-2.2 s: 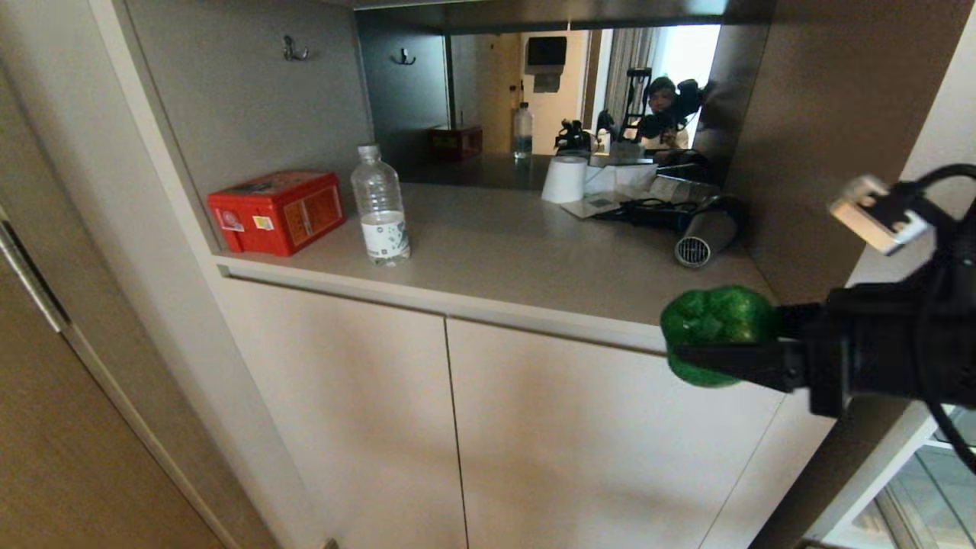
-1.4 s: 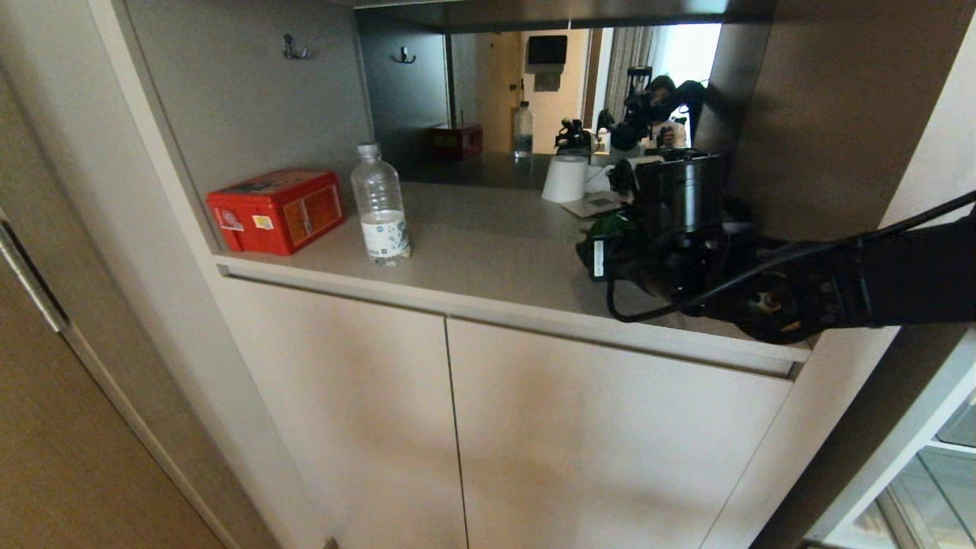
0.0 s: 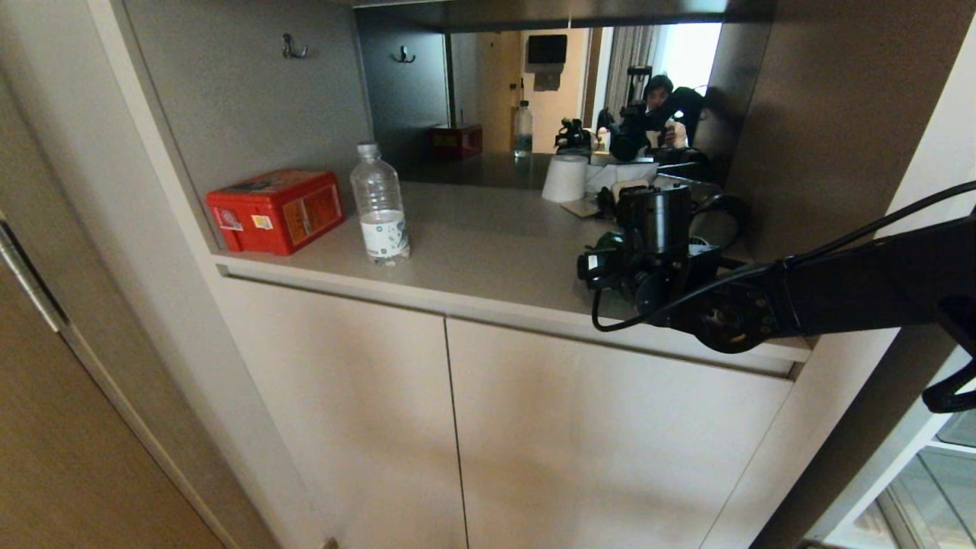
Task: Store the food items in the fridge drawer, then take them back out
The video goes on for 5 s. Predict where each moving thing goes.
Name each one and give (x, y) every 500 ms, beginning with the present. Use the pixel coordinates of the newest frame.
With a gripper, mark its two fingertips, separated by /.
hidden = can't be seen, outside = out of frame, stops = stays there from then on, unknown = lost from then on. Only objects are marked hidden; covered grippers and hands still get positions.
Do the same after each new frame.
green bell pepper: (627, 262) (630, 267) (633, 272) (636, 276) (636, 276) (602, 275) (487, 274) (373, 283) (334, 288) stops
tan potato: hidden hidden hidden hidden hidden hidden (815, 516) (698, 473) (666, 462) stops
clear plastic fridge drawer: (938, 522) (938, 522) (938, 522) (938, 522) (938, 522) (921, 515) (859, 491) (781, 458) (741, 435) stops
robot's right gripper: (583, 252)/(649, 245) (584, 252)/(653, 245) (601, 243)/(677, 235) (676, 269)/(721, 264) (765, 306)/(767, 306) (850, 386)/(852, 386) (886, 410)/(888, 410) (896, 417)/(899, 416) (786, 399)/(787, 399) (726, 395)/(727, 394) (710, 421)/(713, 421)

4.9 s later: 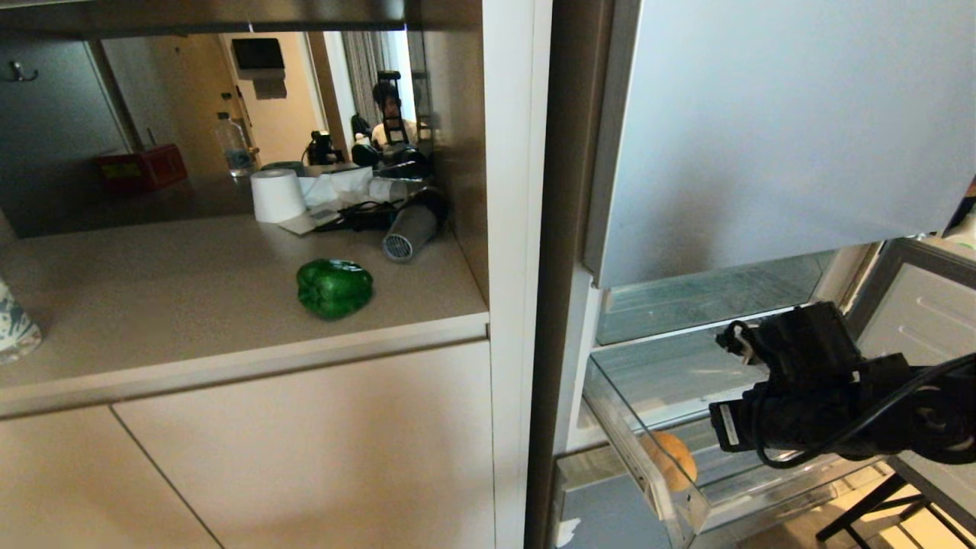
tan potato: (666, 462) (666, 462) (666, 462) (666, 461) (669, 456) (676, 447) stops
robot's right gripper: (715, 416)/(717, 416) (680, 431)/(712, 427) (661, 441)/(711, 433) (665, 450)/(720, 441) (661, 446)/(718, 437) (674, 429)/(733, 420) (668, 427)/(726, 418) (661, 441)/(718, 428) (656, 442)/(711, 430) (651, 447)/(706, 434) (659, 450)/(700, 440)

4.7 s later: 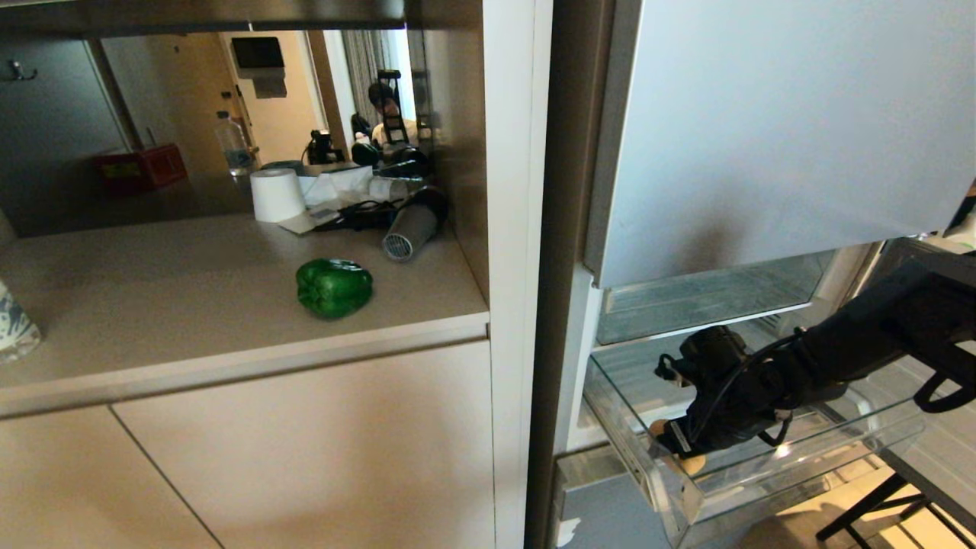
green bell pepper: (334, 288) (334, 288) (334, 288) (334, 288) (334, 288) (334, 288) (334, 288) (454, 284) (573, 280) (682, 282) (768, 296)
tan potato: (677, 447) (678, 444) (680, 440) (690, 419) (731, 421) (774, 425) (817, 429) (824, 436) (831, 443) (817, 427) (759, 363)
robot's right gripper: (651, 449)/(706, 435) (663, 449)/(696, 441) (665, 441)/(695, 434) (674, 423)/(706, 415) (703, 405)/(738, 396) (756, 425)/(796, 414) (790, 439)/(834, 427) (794, 447)/(838, 434) (806, 451)/(851, 438) (805, 458)/(848, 440) (756, 406)/(792, 380)

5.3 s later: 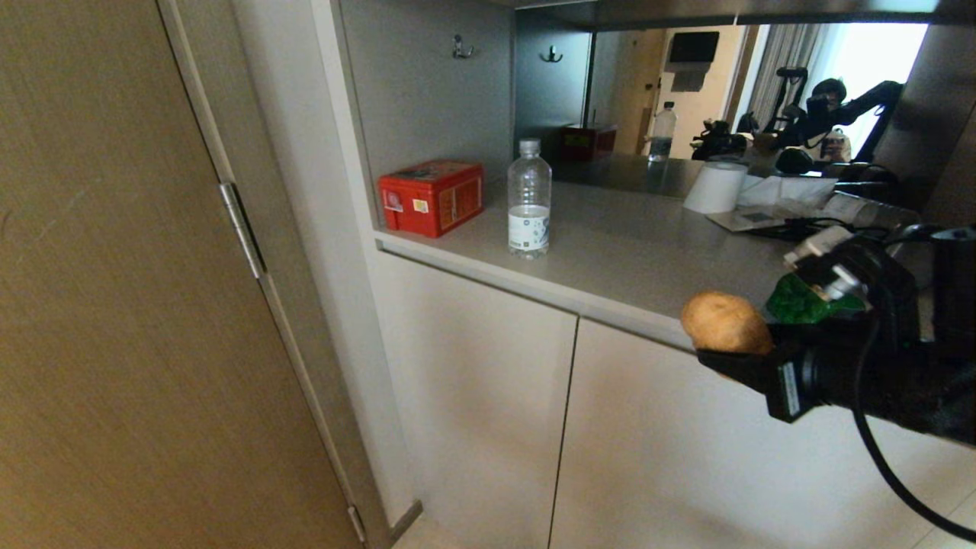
tan potato: (729, 329) (655, 286) (664, 282) (683, 271) (694, 263) (702, 257) stops
robot's right gripper: (702, 347)/(739, 327) (629, 296)/(673, 286) (643, 293)/(685, 285) (659, 279)/(703, 272) (677, 268)/(722, 264) (682, 264)/(724, 262) (689, 268)/(733, 267) (679, 270)/(743, 267) (681, 251)/(755, 250) (706, 249)/(775, 247) (810, 303)/(812, 303)

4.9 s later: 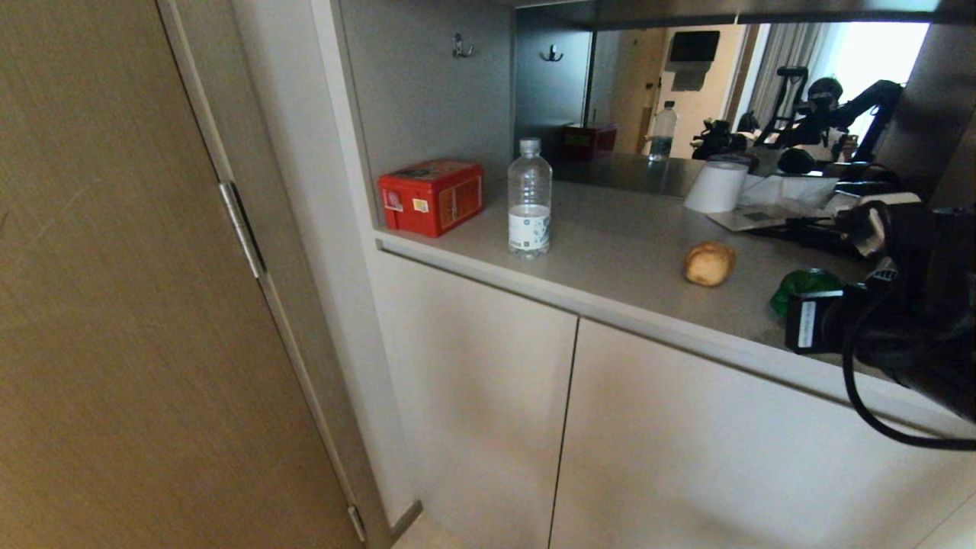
green bell pepper: (814, 303) (770, 296) (725, 288) (658, 281) (504, 276) (359, 288) (257, 303) stops
tan potato: (709, 264) (670, 260) (631, 256) (570, 254) (422, 260) (270, 281) (158, 303) stops
clear plastic fridge drawer: hidden hidden hidden hidden (836, 473) (762, 447) (673, 414) (673, 412) (673, 410) (668, 402) (657, 389)
robot's right gripper: (798, 291)/(800, 291) (861, 341)/(864, 341) (866, 351)/(868, 351) (866, 356)/(868, 356) (854, 399)/(856, 398) (856, 437)/(858, 436) (837, 471)/(838, 471) (754, 470)/(756, 469) (723, 466)/(725, 466) (691, 432)/(692, 431) (678, 391)/(679, 391)

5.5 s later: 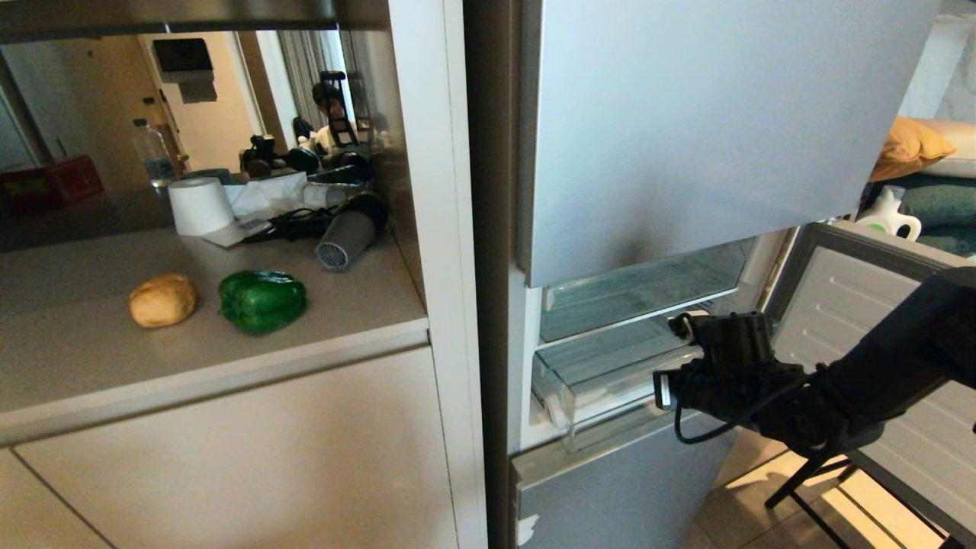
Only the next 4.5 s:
clear plastic fridge drawer: (647, 377) (640, 367) (636, 360) stops
robot's right gripper: (662, 373)/(663, 373) (648, 355)/(649, 355) (639, 348)/(640, 348) (635, 341)/(637, 341) (649, 357)/(650, 357) (698, 401)/(699, 401) (770, 413)/(772, 413) (845, 383)/(847, 383) (888, 410)/(891, 410) (918, 436)/(920, 436)

